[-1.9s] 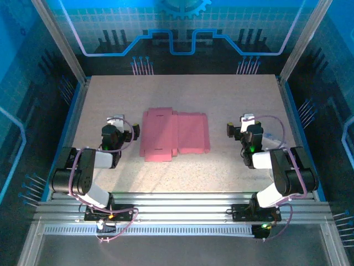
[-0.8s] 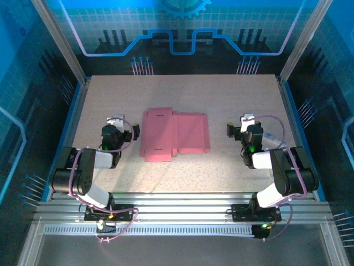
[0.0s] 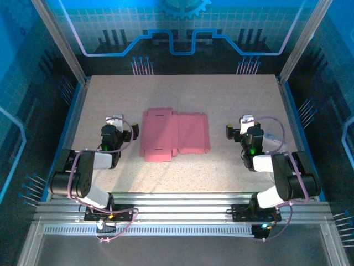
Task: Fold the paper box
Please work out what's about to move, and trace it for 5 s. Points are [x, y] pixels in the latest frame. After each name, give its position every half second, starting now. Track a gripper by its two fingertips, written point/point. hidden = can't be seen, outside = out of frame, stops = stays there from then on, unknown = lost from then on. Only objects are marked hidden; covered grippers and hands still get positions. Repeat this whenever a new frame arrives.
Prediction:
robot's left gripper: [116, 124]/[134, 124] [117, 119]/[136, 117] [130, 140]/[146, 134] [138, 145]/[153, 137] [143, 144]/[159, 137] [141, 143]/[158, 137] [142, 143]/[158, 137] [143, 142]/[159, 136] [145, 142]/[161, 135] [144, 144]/[160, 137] [142, 144]/[158, 137]
robot's right gripper: [231, 124]/[250, 122] [229, 117]/[249, 116] [216, 136]/[234, 137] [200, 137]/[217, 140] [197, 137]/[213, 140] [197, 142]/[212, 144] [198, 142]/[209, 144] [195, 139]/[202, 140] [197, 137]/[205, 138] [198, 140]/[209, 142] [198, 143]/[210, 145]

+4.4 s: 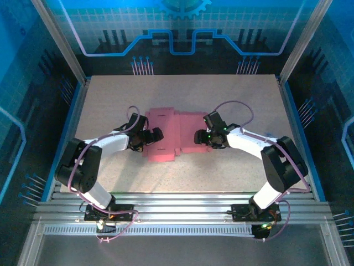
pink and white paper box: [176, 134] [175, 132] [174, 131] [173, 129] [176, 126] [180, 127] [182, 127] [182, 127] [184, 127] [186, 127] [188, 127]
robot's left gripper: [144, 144]/[160, 137] [142, 145]/[158, 138] [142, 143]/[159, 137] [145, 141]/[160, 134] [157, 140]/[169, 131] [166, 142]/[177, 135] [166, 142]/[177, 134] [166, 142]/[177, 134] [166, 143]/[177, 134] [170, 139]/[178, 130] [176, 133]/[178, 130]
robot's right gripper: [198, 139]/[209, 141] [198, 143]/[210, 145] [194, 143]/[206, 144] [190, 141]/[202, 143] [186, 140]/[197, 142] [188, 138]/[198, 142] [202, 127]/[212, 132] [185, 125]/[198, 128] [184, 130]/[195, 132] [192, 135]/[201, 138] [189, 135]/[201, 140]

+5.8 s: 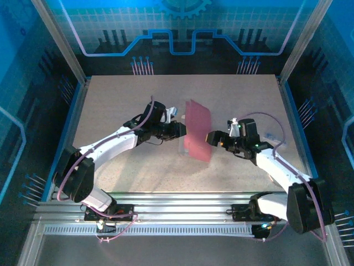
pink and white paper box: [195, 131] [196, 131] [196, 131] [205, 132] [215, 138] [215, 138] [214, 138] [214, 137] [217, 140] [219, 143] [212, 139]
robot's left gripper: [184, 134]/[187, 133] [181, 135]/[191, 132] [189, 134]/[199, 131] [220, 126]/[231, 123] [198, 129]/[214, 126] [158, 139]/[174, 137] [145, 145]/[160, 142] [143, 148]/[159, 145] [145, 148]/[161, 144] [156, 149]/[172, 148] [158, 149]/[173, 147]
robot's right gripper: [207, 138]/[220, 143] [213, 141]/[227, 144] [216, 145]/[232, 147] [227, 139]/[244, 143] [222, 133]/[238, 137] [196, 130]/[213, 133] [173, 126]/[189, 127] [165, 138]/[180, 137] [181, 164]/[197, 158] [210, 144]/[228, 147] [218, 141]/[234, 148]

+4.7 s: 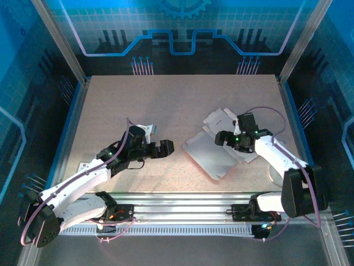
pink and white paper box: [220, 144] [206, 135] [191, 127] [189, 126] [189, 126] [189, 126] [189, 132] [185, 141] stops
robot's left gripper: [158, 148]/[173, 146] [158, 149]/[174, 147] [157, 150]/[173, 148] [152, 140]/[167, 136] [168, 121]/[184, 120] [172, 127]/[188, 128] [172, 141]/[188, 139] [178, 157]/[194, 152] [163, 145]/[179, 140] [151, 151]/[167, 145] [146, 157]/[161, 150]
robot's right gripper: [218, 141]/[235, 146] [214, 137]/[230, 143] [180, 133]/[196, 131] [191, 134]/[207, 134] [206, 138]/[222, 142] [204, 134]/[219, 139] [202, 129]/[217, 135] [197, 125]/[212, 130] [194, 128]/[209, 130] [186, 150]/[202, 150] [185, 158]/[200, 157]

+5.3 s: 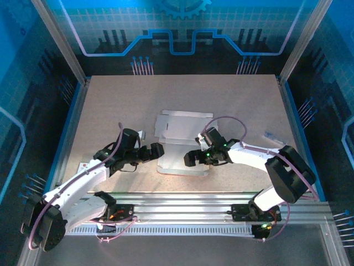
pink and white paper box: [185, 142] [192, 146] [192, 147] [192, 147] [192, 147] [192, 145] [192, 143] [190, 143] [187, 146] [183, 149] [181, 149]
robot's left gripper: [147, 157]/[162, 151] [149, 161]/[164, 156] [157, 151]/[173, 146] [162, 142]/[177, 139] [164, 145]/[178, 142] [170, 146]/[183, 143] [176, 140]/[188, 138] [177, 141]/[189, 138] [170, 147]/[181, 143] [167, 143]/[179, 137] [158, 126]/[170, 120]
robot's right gripper: [187, 162]/[203, 160] [196, 166]/[213, 162] [194, 164]/[210, 161] [191, 165]/[207, 163] [191, 165]/[208, 164] [190, 165]/[207, 163] [189, 163]/[205, 162] [188, 163]/[205, 161] [188, 163]/[204, 162] [184, 168]/[199, 167] [180, 170]/[195, 169]

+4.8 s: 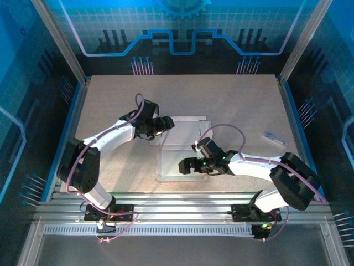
robot's left gripper: [160, 133]/[172, 126] [156, 122]/[168, 117] [152, 121]/[165, 116] [155, 122]/[168, 117] [159, 118]/[170, 114] [164, 116]/[176, 112] [167, 119]/[178, 116] [168, 120]/[178, 117] [159, 113]/[168, 110] [149, 120]/[158, 118] [151, 126]/[158, 125]

